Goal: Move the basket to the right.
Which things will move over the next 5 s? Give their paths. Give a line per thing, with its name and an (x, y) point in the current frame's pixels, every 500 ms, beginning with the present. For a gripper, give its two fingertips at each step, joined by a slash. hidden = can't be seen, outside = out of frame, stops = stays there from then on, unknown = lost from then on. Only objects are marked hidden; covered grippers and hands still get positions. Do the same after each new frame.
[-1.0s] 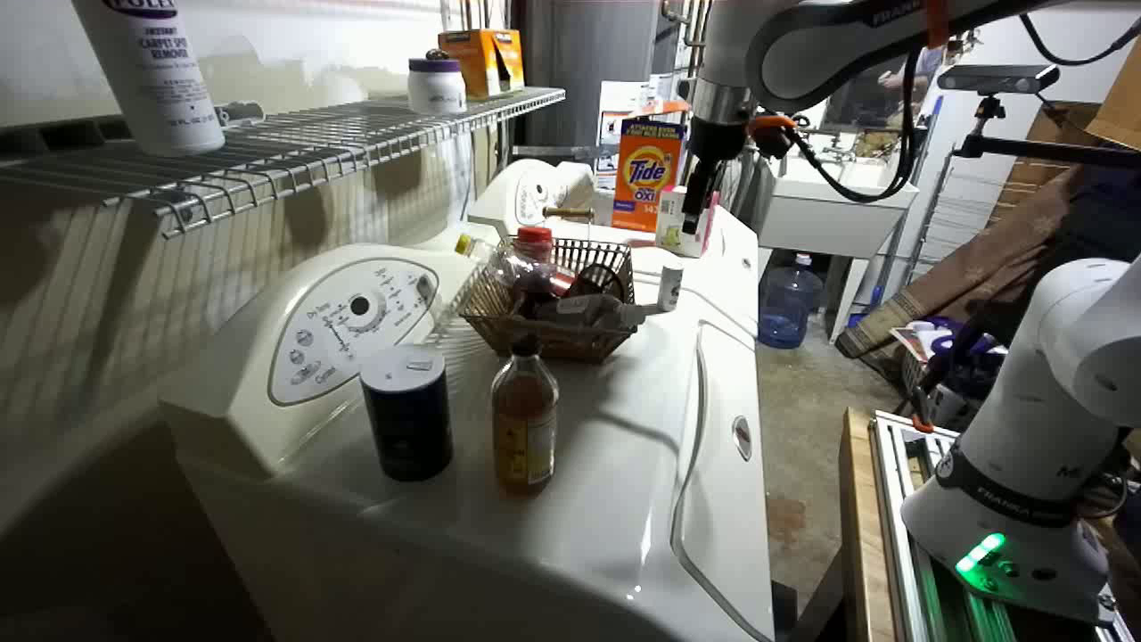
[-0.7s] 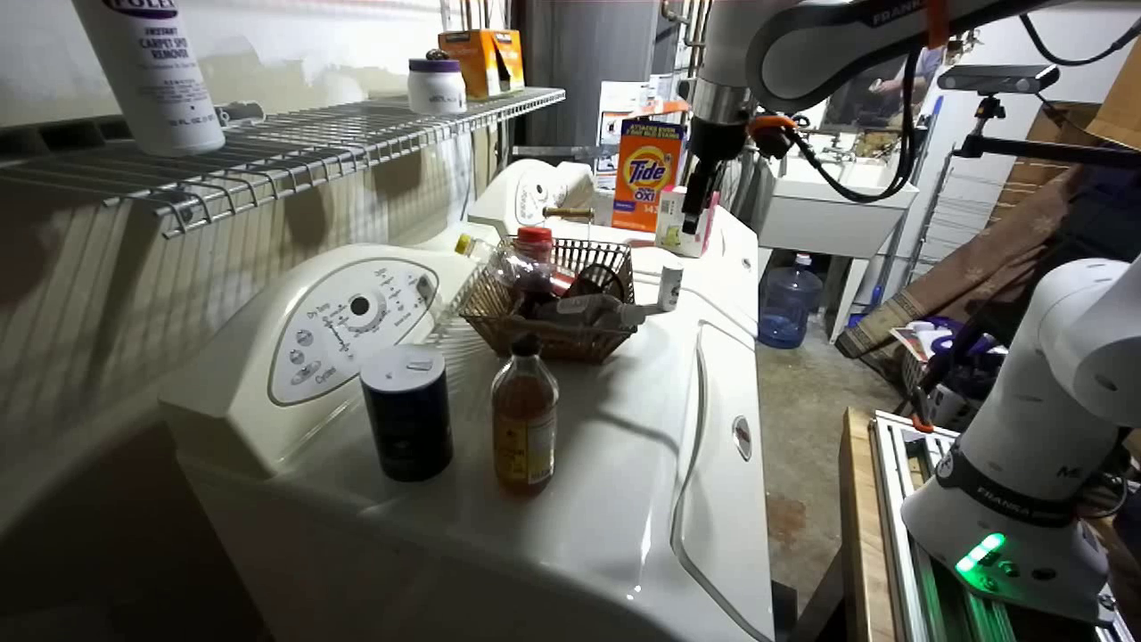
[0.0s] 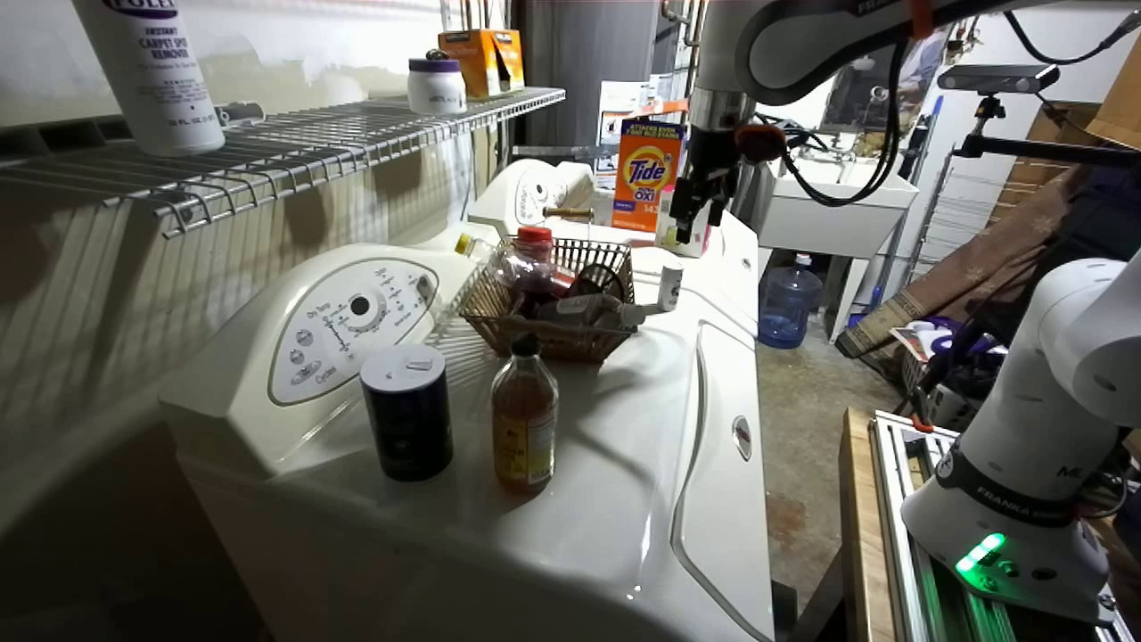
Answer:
brown wicker basket: (549, 301) (549, 301) (549, 301) (549, 301) (549, 301) (549, 301) (549, 301) (544, 300) (538, 293) (543, 272) (553, 241)
gripper: (713, 225)/(683, 241) (699, 228)/(660, 231) (693, 233)/(652, 233) (673, 263)/(629, 252) (655, 270)/(613, 255) (633, 282)/(612, 274) (621, 286)/(617, 285) (618, 285)/(615, 284) (619, 284)/(615, 282) (622, 264)/(619, 262) (634, 235)/(631, 233)

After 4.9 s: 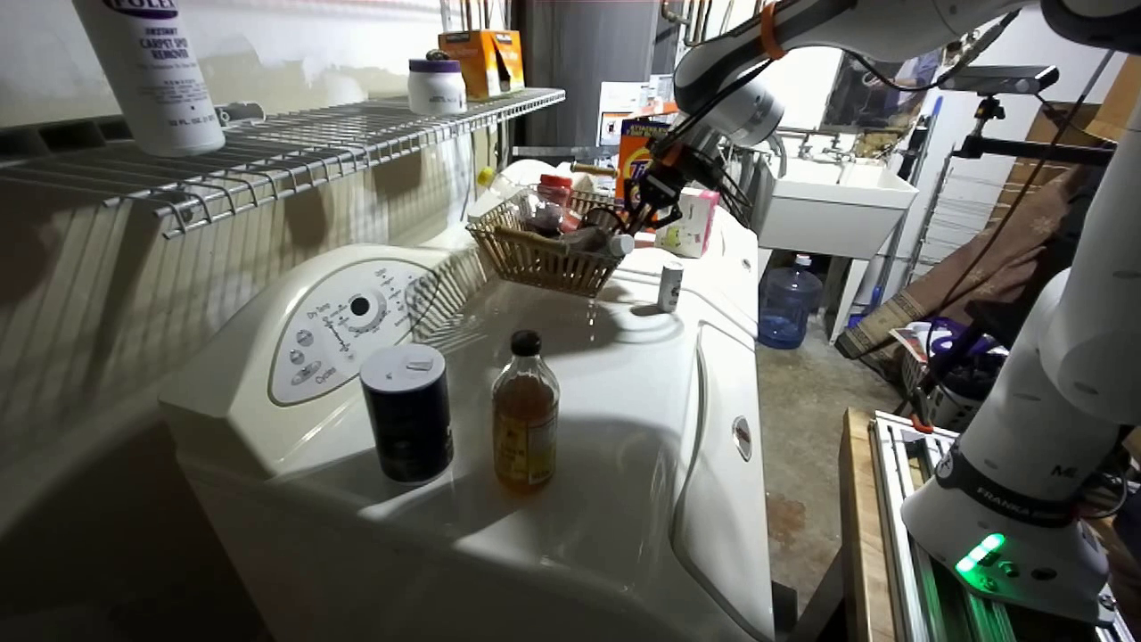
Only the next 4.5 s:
brown wicker basket: (549, 244) (574, 222) (581, 228) stops
gripper: (631, 238)/(628, 236) (655, 220)/(652, 218) (659, 224)/(656, 222) (652, 226)/(649, 224) (652, 226)/(650, 224) (650, 223)/(645, 219) (642, 178)/(622, 159) (639, 168)/(601, 141) (646, 176)/(601, 160) (674, 180)/(633, 175)

